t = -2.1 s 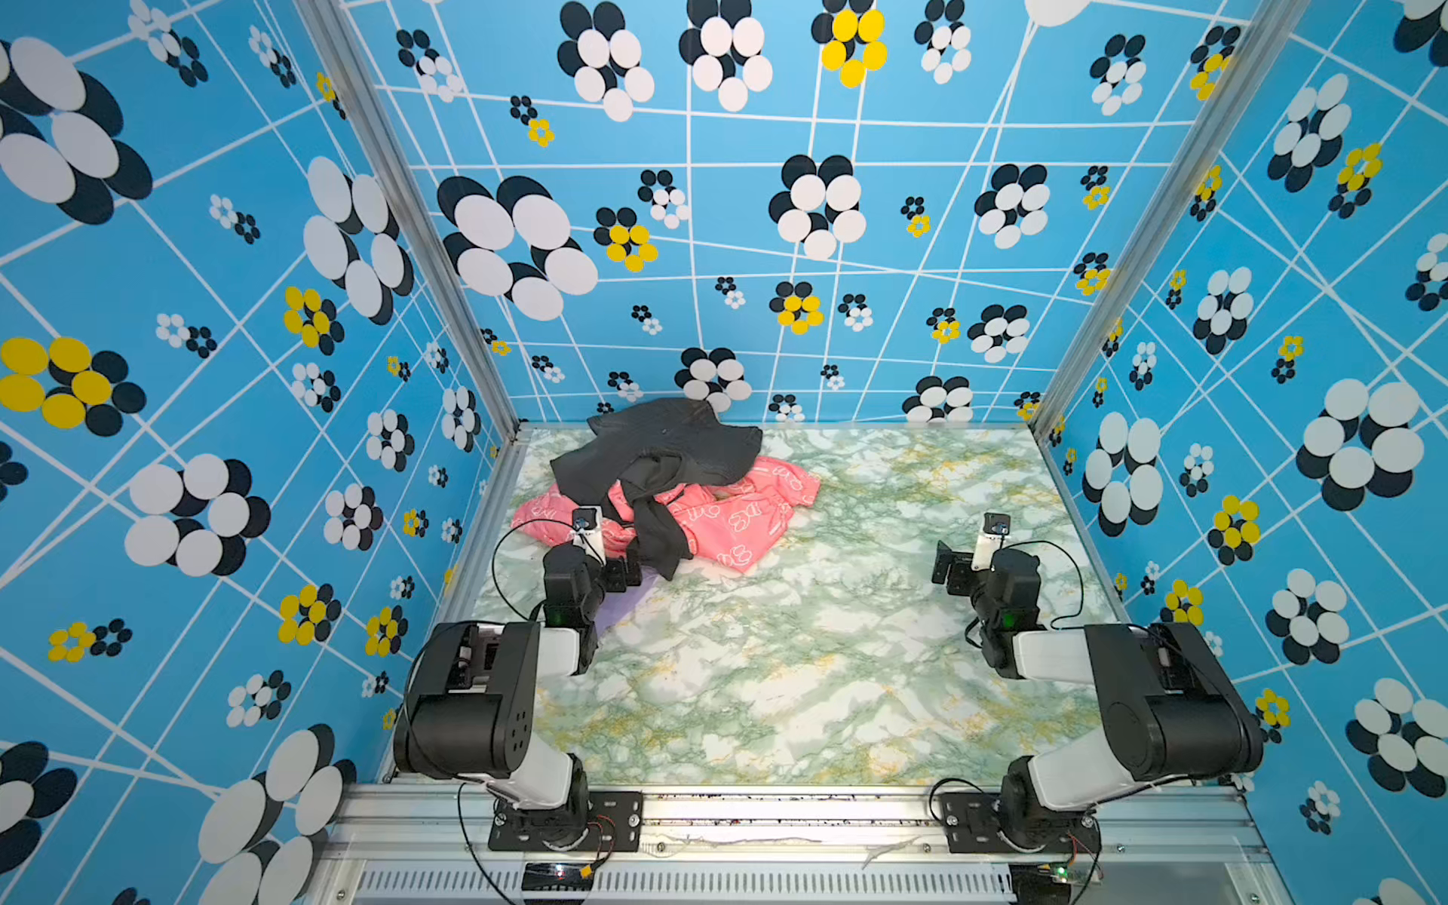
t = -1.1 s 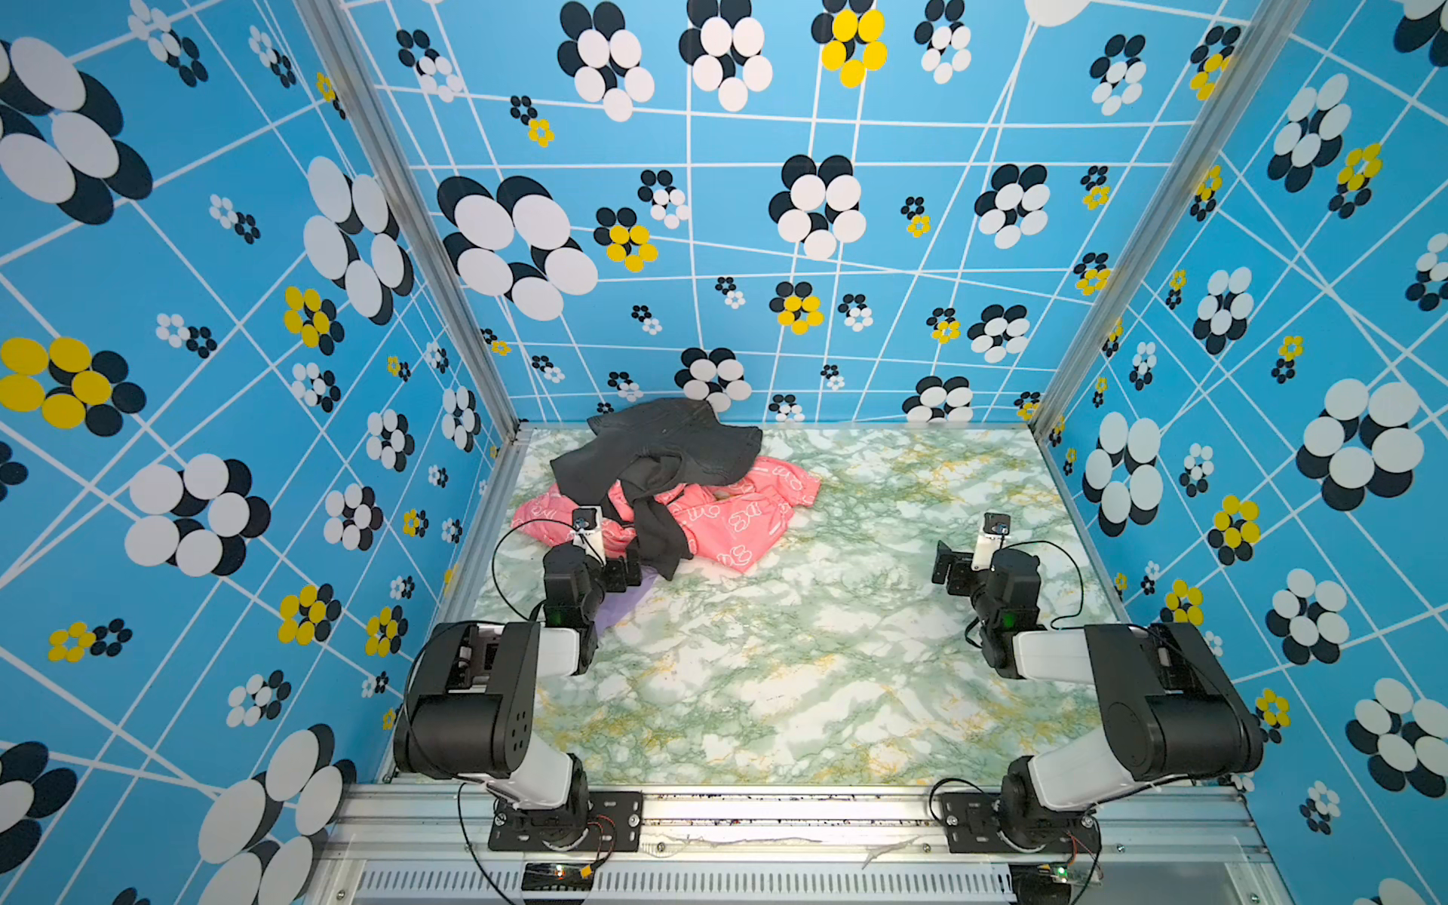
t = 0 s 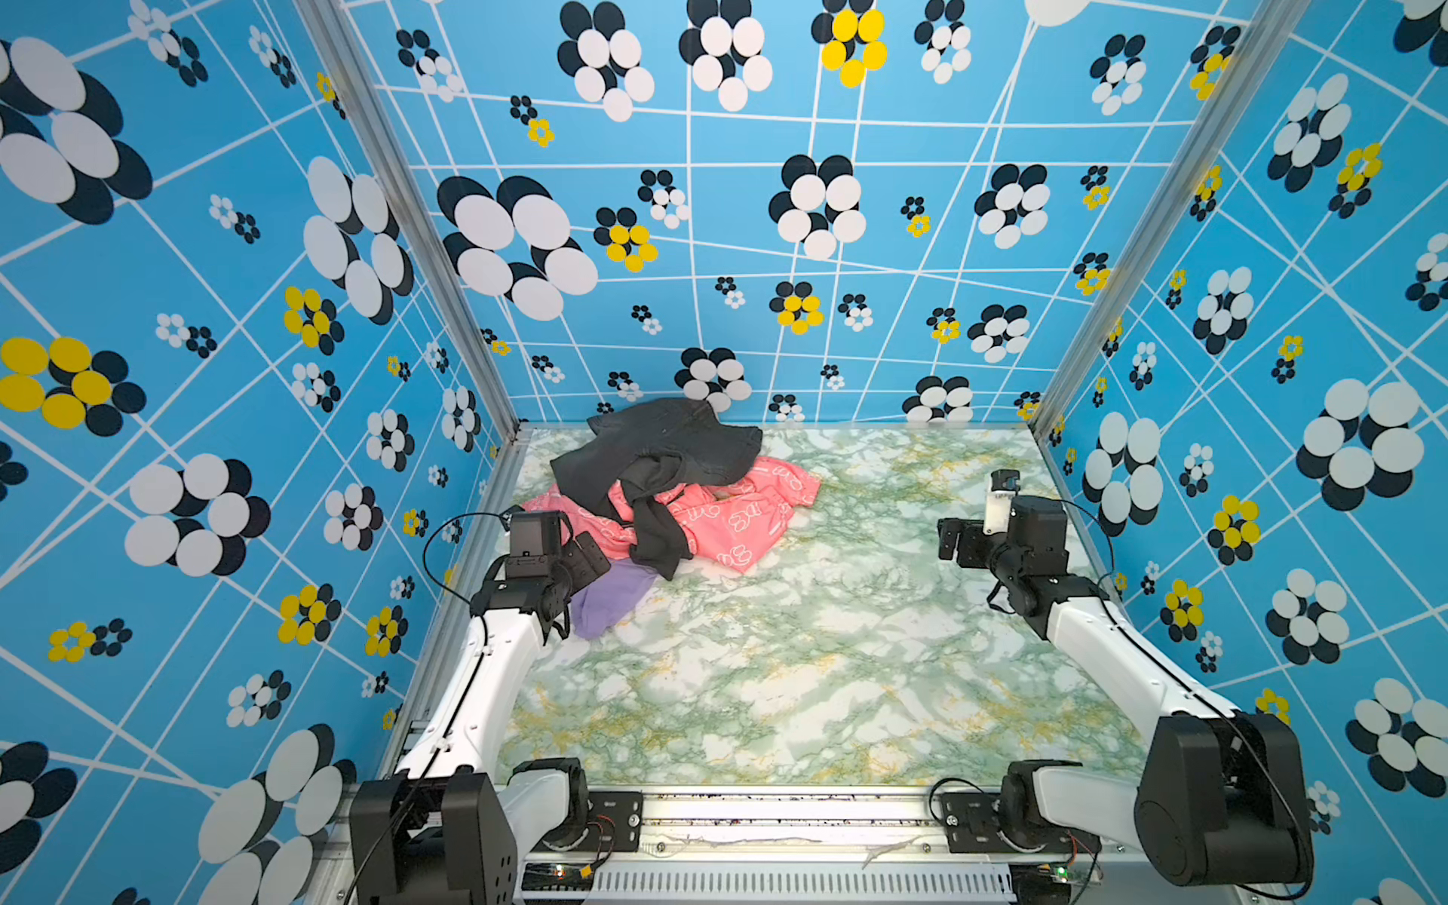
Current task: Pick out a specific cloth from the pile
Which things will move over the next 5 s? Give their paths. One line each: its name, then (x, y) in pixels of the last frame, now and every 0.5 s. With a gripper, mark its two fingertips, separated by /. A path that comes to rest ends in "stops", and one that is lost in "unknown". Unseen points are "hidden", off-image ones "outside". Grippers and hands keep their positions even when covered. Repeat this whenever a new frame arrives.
purple cloth: (615, 575) (615, 575) (615, 575) (614, 573) (609, 562) (601, 540) (594, 515) (613, 500) (613, 460) (616, 419) (646, 389)
pink patterned cloth: (683, 514) (683, 514) (683, 514) (683, 514) (685, 514) (688, 511) (690, 504) (685, 495) (670, 478) (655, 458) (649, 435)
black cloth: (656, 462) (656, 462) (656, 462) (656, 462) (655, 462) (654, 458) (655, 450) (666, 440) (679, 432) (688, 426) (690, 416)
robot's left gripper: (541, 581)/(590, 548) (568, 627)/(601, 591) (582, 630)/(602, 604) (595, 610)/(595, 609) (584, 555)/(585, 554) (568, 510)/(569, 509) (558, 460)/(559, 459) (567, 411)/(568, 411) (563, 352)/(564, 351) (592, 283)/(593, 283) (660, 224)/(661, 223)
robot's right gripper: (941, 523)/(997, 526) (917, 534)/(966, 535) (894, 555)/(940, 552) (886, 550)/(931, 546) (878, 547)/(924, 543) (872, 539)/(917, 534) stops

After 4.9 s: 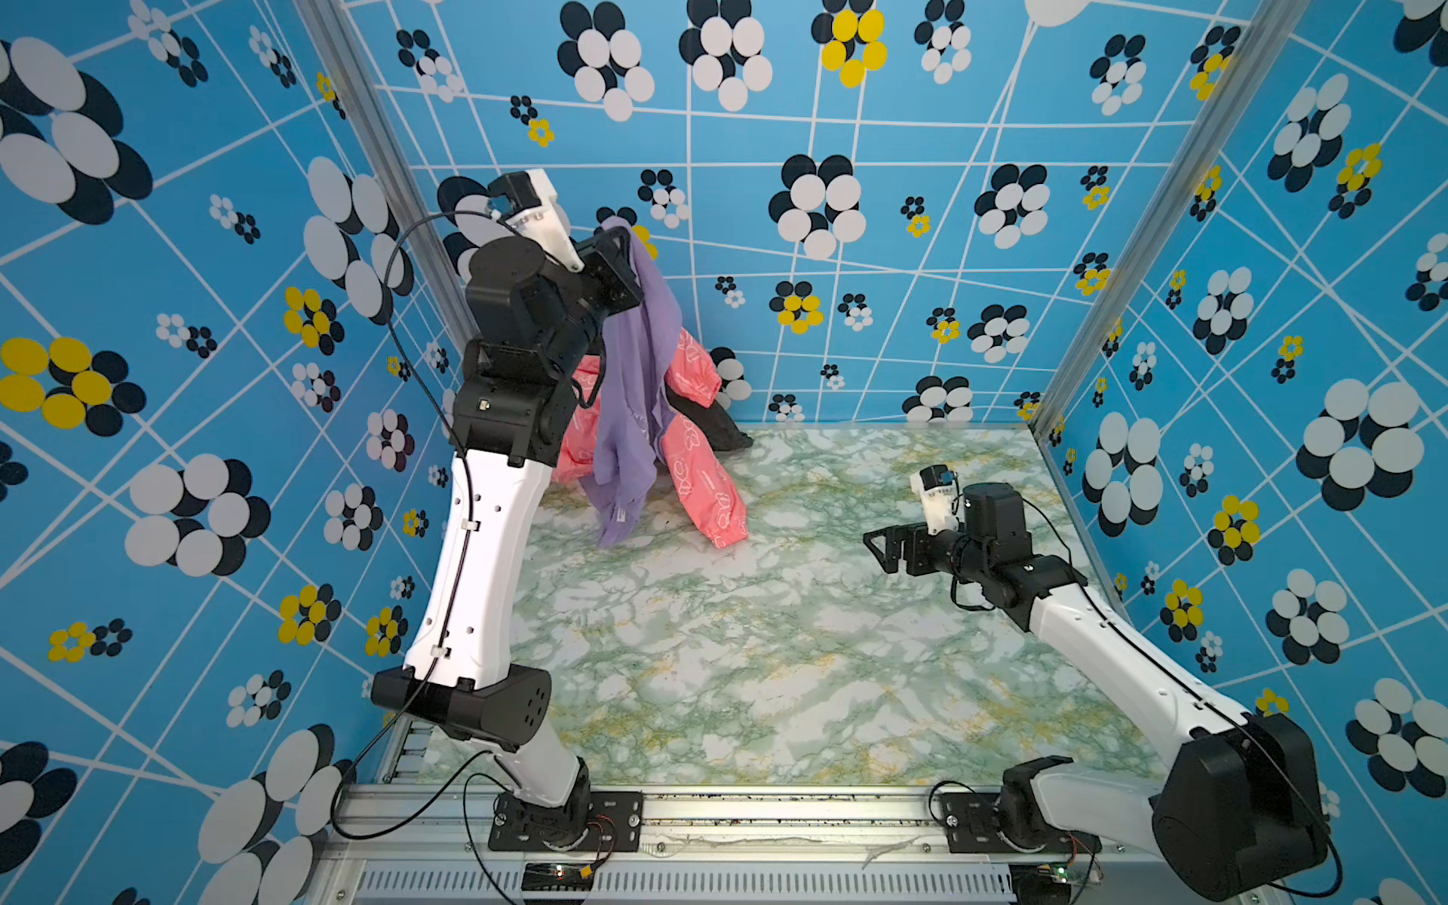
purple cloth: (633, 387) (681, 396) (733, 495) (767, 523) stops
pink patterned cloth: (652, 437) (642, 432) (636, 437) (631, 416) stops
black cloth: (690, 419) (690, 407) (672, 391) stops
robot's left gripper: (631, 233)/(632, 233) (734, 216)/(735, 215) (768, 308)/(807, 306) (668, 437)/(716, 429) (614, 516)/(636, 487) (630, 540)/(639, 513) (639, 533)/(644, 512) (639, 531)/(643, 513) (643, 530)/(646, 516) (646, 520)/(647, 519) (641, 487)/(641, 486)
robot's right gripper: (865, 538)/(910, 531) (871, 535)/(917, 527) (879, 537)/(928, 529) (880, 541)/(929, 533) (880, 547)/(929, 539) stops

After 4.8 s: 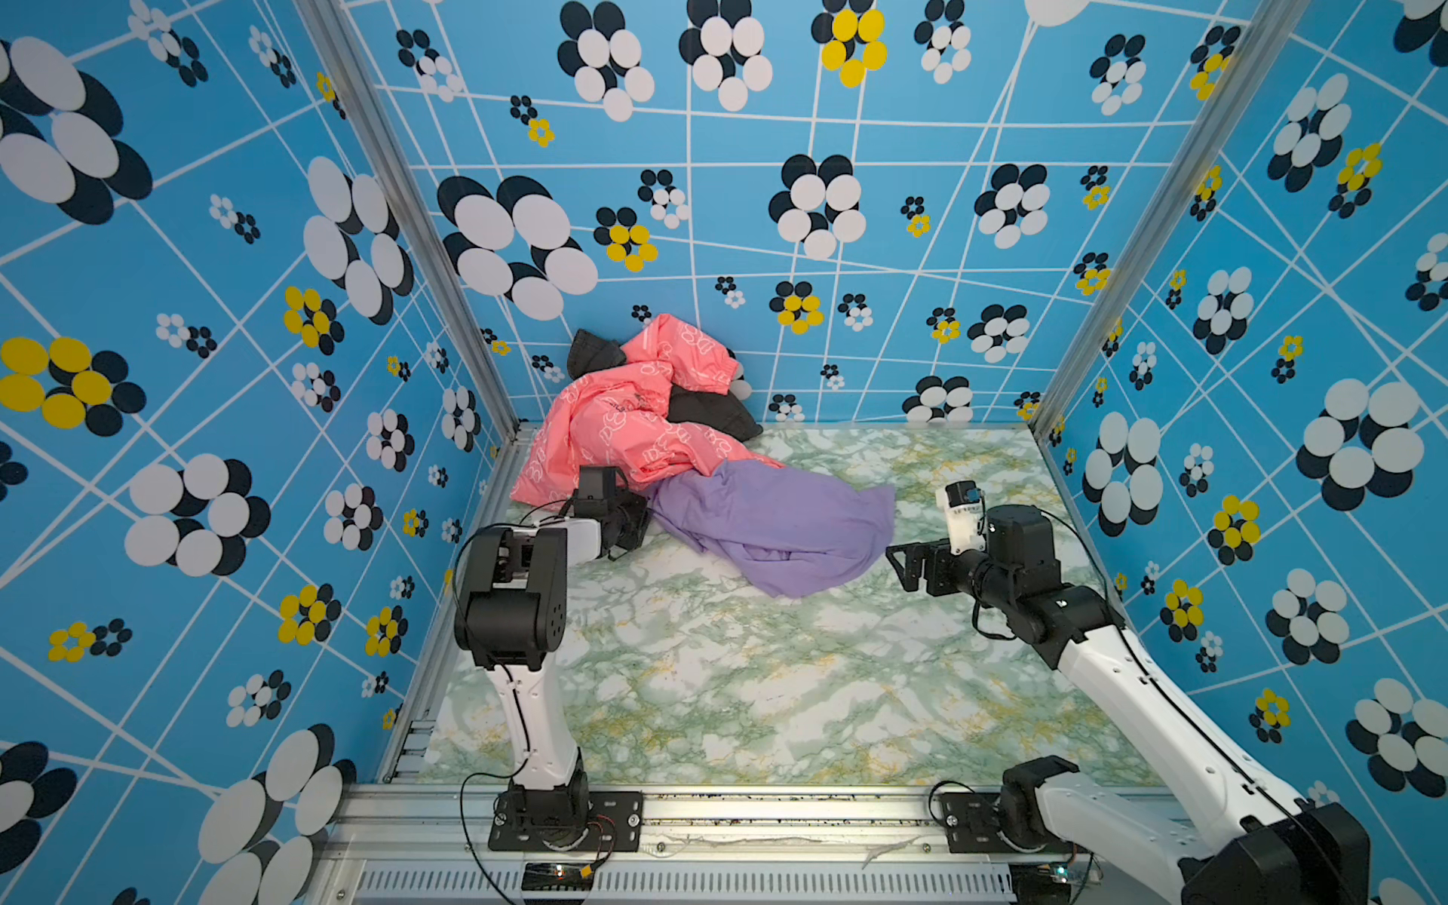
purple cloth: (767, 523) (754, 524) (742, 523) (745, 516) (756, 523) (768, 539) (767, 541) (767, 541) (764, 544) (765, 543) (805, 506)
robot's left gripper: (646, 509)/(646, 509) (628, 464)/(628, 463) (614, 420)/(614, 420) (666, 357)/(666, 357) (811, 386)/(811, 386) (824, 459)/(867, 460) (696, 452)/(747, 443) (606, 481)/(658, 459) (581, 502)/(633, 476) (584, 503)/(633, 477) (581, 493)/(630, 465)
robot's right gripper: (888, 552)/(939, 544) (886, 553)/(937, 546) (885, 552)/(935, 544) (886, 550)/(936, 543) (899, 529)/(954, 524) (906, 519)/(962, 522) (864, 505)/(915, 504) (753, 531)/(795, 507) (743, 562)/(770, 546) (760, 564)/(761, 563) (817, 455)/(819, 454)

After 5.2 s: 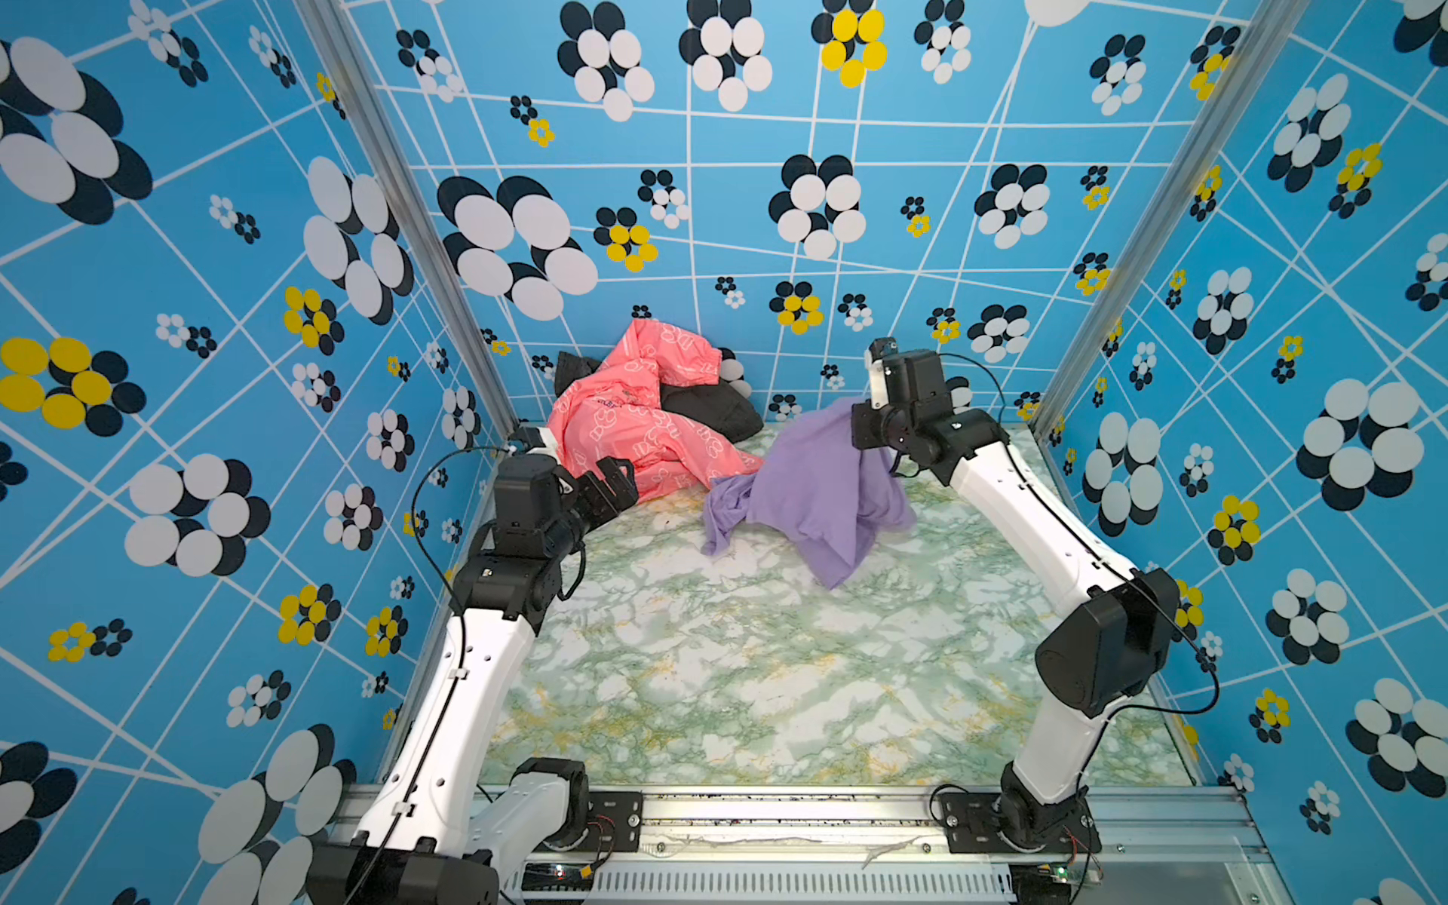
purple cloth: (821, 491) (914, 410) (962, 416) (941, 472) (940, 497) (944, 500) stops
robot's left gripper: (582, 490)/(631, 462) (585, 488)/(632, 460) (585, 488)/(632, 459) (584, 490)/(631, 461) (585, 492)/(632, 463) (588, 493)/(634, 464) (588, 492)/(635, 463) (584, 489)/(631, 460) (579, 499)/(627, 470) (572, 508)/(624, 484) (557, 520)/(613, 506)
robot's right gripper: (864, 412)/(866, 412) (974, 280)/(976, 280) (985, 296)/(987, 297) (975, 431)/(976, 431) (1004, 550)/(1020, 552) (998, 515)/(1051, 532) (938, 467)/(988, 476) (911, 498)/(954, 505) (910, 514)/(952, 521) (935, 469)/(986, 478) (960, 501)/(1019, 511)

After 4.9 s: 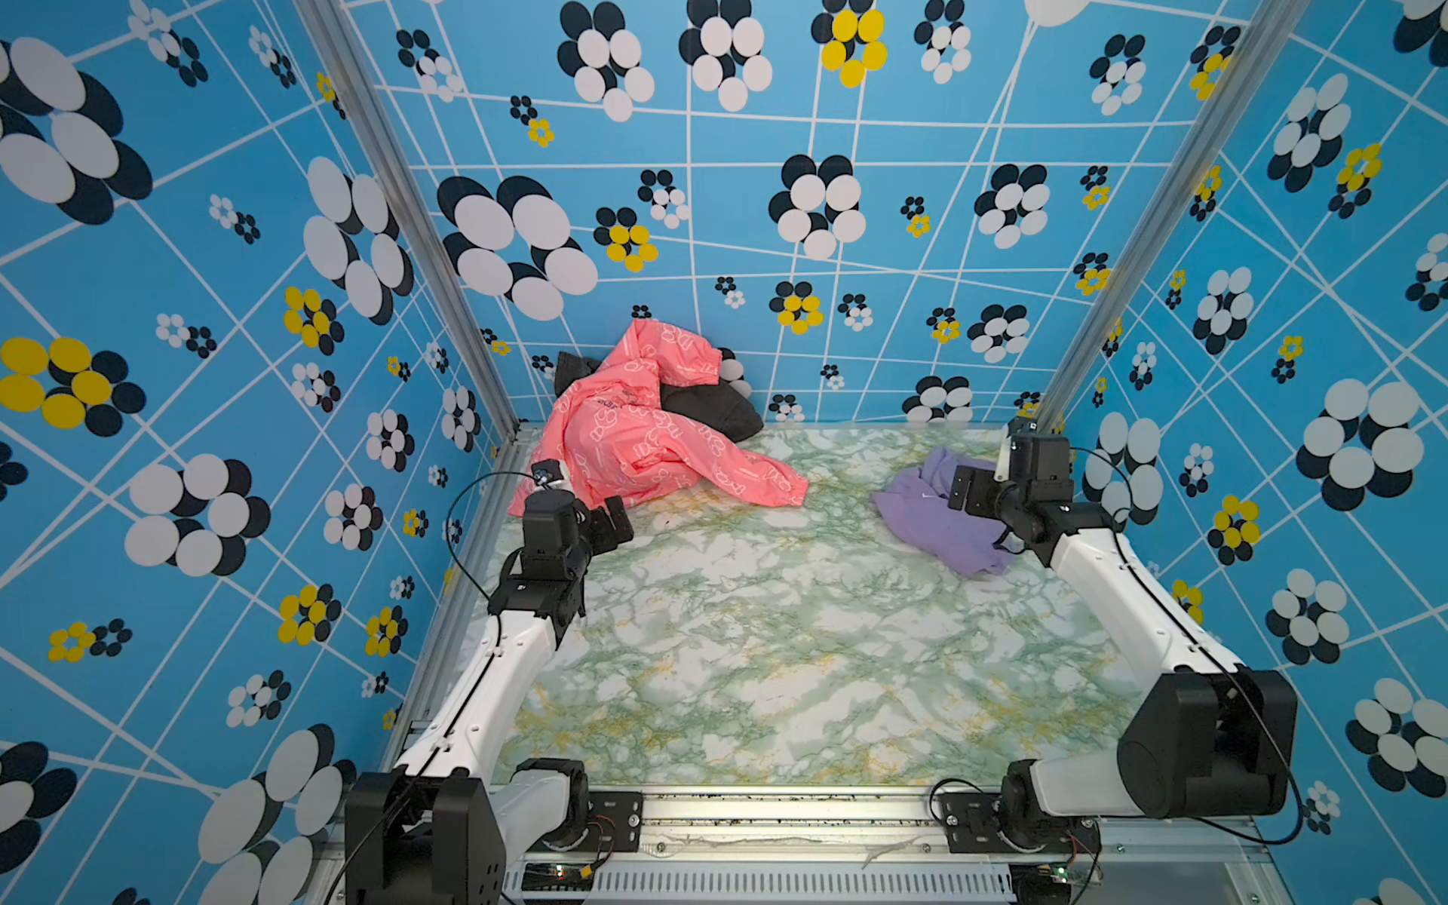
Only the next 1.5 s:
robot's left gripper: (563, 513)/(618, 497) (555, 536)/(610, 527) (561, 547)/(614, 540) (578, 543)/(630, 543)
robot's right gripper: (956, 481)/(1016, 491) (959, 536)/(1017, 546) (954, 542)/(1010, 552) (945, 540)/(1000, 547)

